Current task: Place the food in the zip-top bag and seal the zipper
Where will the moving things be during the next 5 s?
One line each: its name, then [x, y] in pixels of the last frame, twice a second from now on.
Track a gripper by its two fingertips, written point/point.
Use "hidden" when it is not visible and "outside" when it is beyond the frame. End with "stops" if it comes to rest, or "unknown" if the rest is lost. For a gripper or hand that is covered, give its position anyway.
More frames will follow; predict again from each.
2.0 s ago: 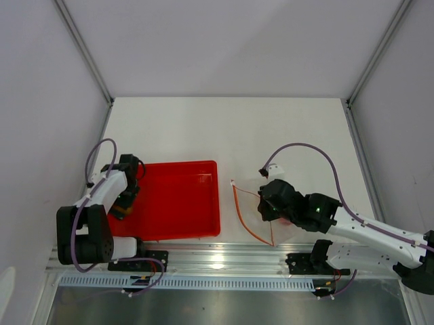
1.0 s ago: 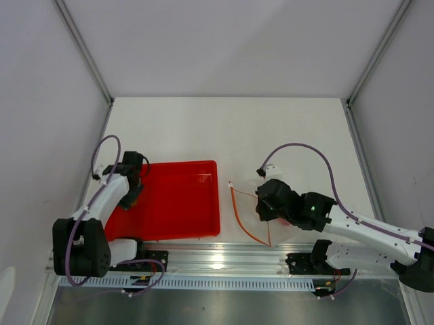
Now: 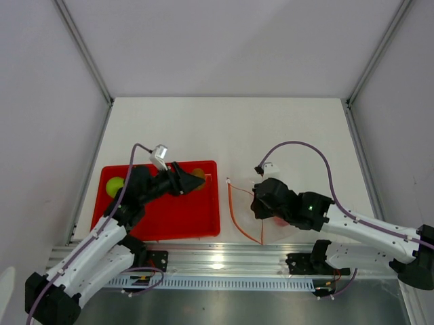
brown kiwi: [198, 178] [225, 198] [239, 205] [266, 227] stops
pink peach: [281, 217] [276, 217] [275, 224] [279, 228] [281, 226] stops
robot's left gripper: [196, 181]/[204, 180] [227, 204]/[231, 209] [238, 203]/[246, 207] [233, 198]/[247, 205] [196, 188]/[216, 189] [140, 187]/[159, 173] [123, 201]/[138, 183] [117, 209]/[128, 190] [116, 208]/[124, 187] [116, 204]/[123, 184] [113, 200]/[118, 179]

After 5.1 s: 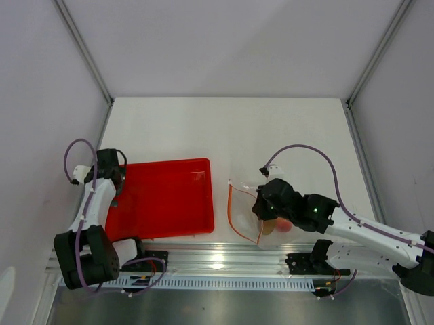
green apple: hidden hidden hidden hidden [108, 186] [108, 191] [107, 192] hidden [133, 180] [174, 166] [228, 179]
robot's left gripper: [113, 200]/[118, 178] [111, 206]/[113, 184] [111, 203]/[113, 181] [108, 205]/[110, 183] [105, 199]/[108, 177] [107, 201]/[109, 180] [107, 199]/[109, 184] [109, 200]/[111, 185] [124, 194]/[127, 178] [171, 171]/[179, 162] [224, 180]/[232, 184]
robot's right gripper: [253, 209]/[253, 209] [252, 209]/[252, 209] [250, 209]/[250, 209] [248, 208]/[248, 208] [248, 206]/[248, 206] [247, 203]/[247, 203] [246, 202]/[246, 202] [246, 202]/[246, 202] [247, 201]/[247, 201] [248, 203]/[248, 203] [251, 203]/[251, 203]

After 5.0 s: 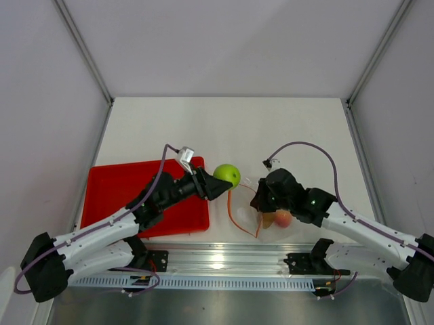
brown kiwi: [267, 219] [269, 219] [274, 221] [277, 222] [277, 221] [277, 221] [277, 221] [276, 221] hidden hidden hidden
green apple: [227, 177] [242, 198] [258, 216] [267, 223] [266, 223] [267, 223] [267, 223] [266, 222] [263, 219] stops
clear zip-top bag with orange zipper: [263, 208] [267, 208] [271, 209] [273, 210] [271, 211] [272, 211] [271, 211] [270, 210] [265, 206] [261, 204] [261, 203]
pink peach: [283, 218] [286, 219] [290, 221] [292, 221] [291, 223] [291, 223] [290, 223] [288, 222] [280, 220] [274, 220] hidden
orange fruit with leaf: hidden hidden hidden hidden [270, 204] [271, 204] [270, 203] [269, 203] [264, 198] [259, 198] [257, 197]
robot's left gripper: [223, 180]/[231, 183] [240, 203]/[247, 209] [245, 209]/[254, 216] [240, 200]/[256, 209] [231, 206]/[246, 214] [247, 214]/[247, 214] [251, 210]/[251, 210] [251, 209]/[251, 209] [251, 199]/[251, 199] [251, 196]/[251, 196] [252, 195]/[252, 195]
robot's right gripper: [251, 203]/[251, 203] [258, 201]/[258, 201] [264, 201]/[264, 201] [268, 203]/[268, 203] [270, 200]/[270, 200] [271, 200]/[271, 200] [270, 203]/[277, 202] [265, 205]/[271, 204] [265, 201]/[268, 200] [263, 190]/[269, 189] [261, 184]/[267, 183]

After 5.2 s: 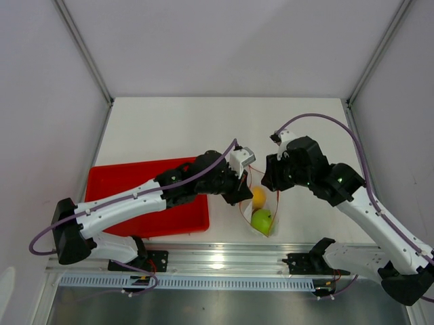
brown kiwi: hidden hidden [262, 202] hidden hidden hidden hidden hidden hidden [228, 224] [225, 240]
green apple: [262, 221] [264, 220] [263, 213] [262, 217] [264, 215] [263, 217] [263, 213] [258, 214] [239, 221] [220, 230] [213, 246]
clear zip-top bag with orange zipper: [260, 203] [261, 201] [262, 198] [265, 197] [267, 198] [267, 200] [267, 198] [263, 199] [245, 208] [227, 219] [224, 233]
pink peach: hidden hidden [267, 203] [270, 208] [276, 210] [276, 211] [278, 212] [273, 219] [253, 228] [234, 239] [230, 256]
orange fruit with leaf: [256, 197] [253, 197] [258, 184] [264, 189] [263, 189] [266, 190] [270, 192] [269, 193] [255, 202] [242, 212] [244, 229]
robot's left gripper: [252, 195]/[252, 195] [254, 193]/[254, 193] [254, 183]/[260, 190] [251, 191]/[264, 204] [255, 194]/[270, 208] [259, 192]/[279, 207] [256, 196]/[263, 200] [256, 199]/[256, 199] [236, 191]/[236, 191] [224, 215]/[224, 215] [217, 231]/[217, 231]
robot's right gripper: [262, 181]/[268, 179] [263, 177]/[263, 177] [266, 177]/[266, 177] [274, 178]/[274, 178] [270, 179]/[270, 179] [270, 179]/[270, 179] [272, 180]/[272, 180] [273, 172]/[287, 182] [261, 180]/[276, 176] [255, 194]/[263, 181] [250, 204]/[254, 190]

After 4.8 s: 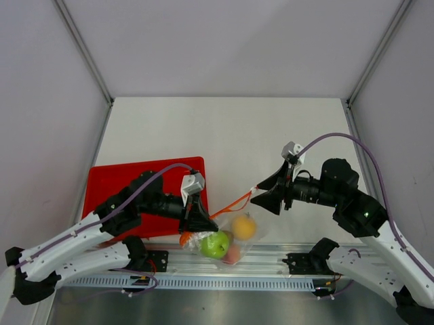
brown kiwi: [225, 238] [224, 243] [230, 227] [243, 214] [248, 217] [248, 219] [250, 220] [251, 222] [250, 225] [245, 230] [244, 231]
green apple: [214, 244] [211, 248] [219, 238] [231, 224] [232, 222] [231, 224] [231, 227] [232, 225] [231, 226] [225, 231] [225, 232]
clear zip-top bag with orange zipper: [224, 231] [224, 237] [236, 228] [244, 219] [246, 217] [247, 218] [249, 221] [249, 222] [248, 226] [242, 232] [242, 232]
pink peach: [231, 254] [229, 259] [241, 241] [253, 225] [255, 226] [253, 228] [253, 232] [254, 233] [253, 237] [245, 244] [245, 245]
orange fruit with leaf: [243, 227] [245, 234] [257, 224] [268, 213] [270, 215] [269, 216] [269, 222] [270, 229] [268, 236] [263, 242] [263, 242]
robot's left gripper: [219, 228]/[219, 228] [215, 234]/[215, 234] [216, 219]/[217, 234] [233, 204]/[239, 224] [246, 198]/[254, 217] [248, 209]/[248, 209] [248, 213]/[248, 213] [237, 197]/[242, 213] [249, 199]/[251, 213] [252, 202]/[252, 209] [254, 206]/[254, 208]
robot's right gripper: [251, 199]/[256, 186] [249, 207]/[249, 204] [248, 205]/[248, 205] [254, 202]/[254, 202] [254, 199]/[254, 199] [254, 204]/[255, 203] [249, 204]/[250, 204] [250, 206]/[250, 206] [248, 211]/[248, 211] stops

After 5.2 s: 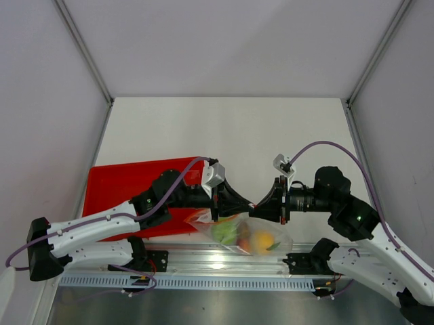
brown kiwi: [243, 231] [247, 230] [252, 229] [255, 229] [254, 230] [251, 229] [247, 229] [243, 229] stops
green apple: [224, 232] [227, 231] [233, 229] [236, 229] [235, 231] [232, 234] [228, 234] [225, 233] [227, 231] stops
clear zip-top bag with orange zipper: [241, 232] [244, 230] [250, 229] [253, 228] [252, 229] [248, 230] [243, 230] [240, 230] [242, 228] [243, 225] [244, 223]
pink peach: [245, 245] [248, 245] [254, 244] [258, 243] [257, 244] [255, 244] [250, 244] [248, 243] [247, 243] [246, 242] [243, 242]
orange fruit with leaf: [262, 242] [266, 240] [272, 239] [275, 239] [274, 239] [271, 238] [266, 238] [263, 238] [264, 237] [264, 235] [263, 234]
robot's left gripper: [254, 207]/[254, 207] [252, 203]/[252, 203] [251, 201]/[251, 201] [247, 202]/[247, 202] [243, 207]/[243, 207] [243, 213]/[243, 213] [239, 211]/[239, 211] [239, 211]/[239, 211] [238, 207]/[238, 207] [235, 206]/[235, 206] [233, 207]/[233, 207]
robot's right gripper: [249, 213]/[249, 213] [250, 207]/[250, 207] [250, 204]/[250, 204] [253, 200]/[253, 200] [253, 203]/[253, 203] [244, 211]/[246, 206] [244, 210]/[247, 201] [241, 206]/[241, 206] [246, 201]/[246, 201] [253, 191]/[253, 191] [263, 187]/[263, 187]

